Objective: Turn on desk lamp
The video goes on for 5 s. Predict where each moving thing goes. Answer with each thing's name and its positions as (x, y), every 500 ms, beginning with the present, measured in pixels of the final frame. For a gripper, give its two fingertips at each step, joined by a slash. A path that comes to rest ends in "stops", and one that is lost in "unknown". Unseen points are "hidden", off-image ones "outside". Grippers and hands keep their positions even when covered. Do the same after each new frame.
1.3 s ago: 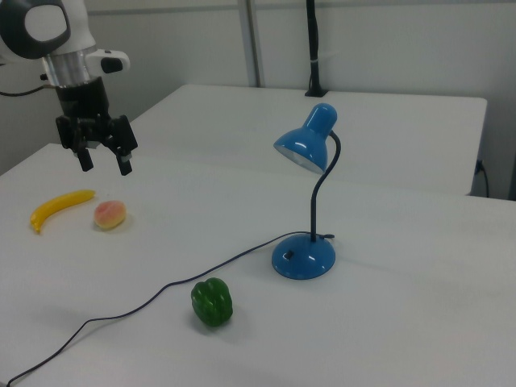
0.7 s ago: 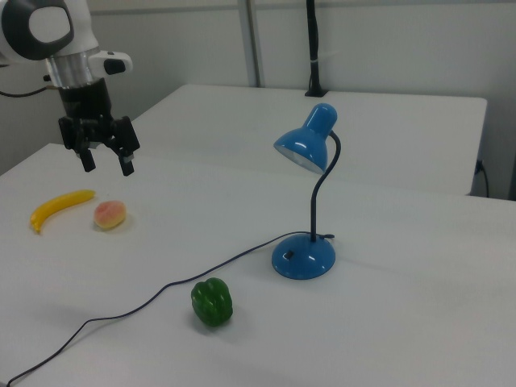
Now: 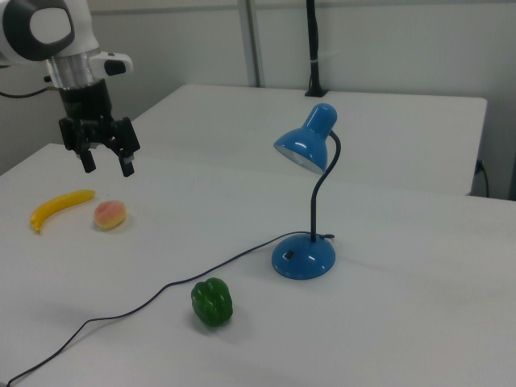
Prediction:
gripper: (135, 176)/(101, 173) (129, 181)/(109, 179) (123, 184)/(123, 184) (152, 190)/(152, 190) (192, 223)/(192, 223) (231, 246)/(230, 245) (265, 252)/(265, 252) (283, 250)/(283, 249) (294, 251)/(293, 251) (297, 251)/(296, 251) (299, 250)/(298, 249)

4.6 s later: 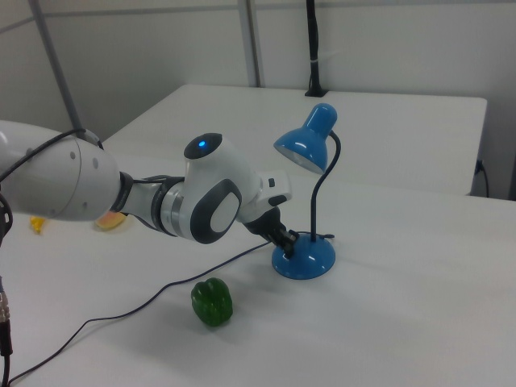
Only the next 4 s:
gripper: (297, 252)/(297, 251) (299, 249)/(298, 249) (299, 249)/(299, 249) (301, 250)/(301, 250) (302, 243)/(302, 243) (257, 246)/(257, 246) (188, 217)/(188, 217) (140, 186)/(139, 186) (144, 179)/(124, 177)

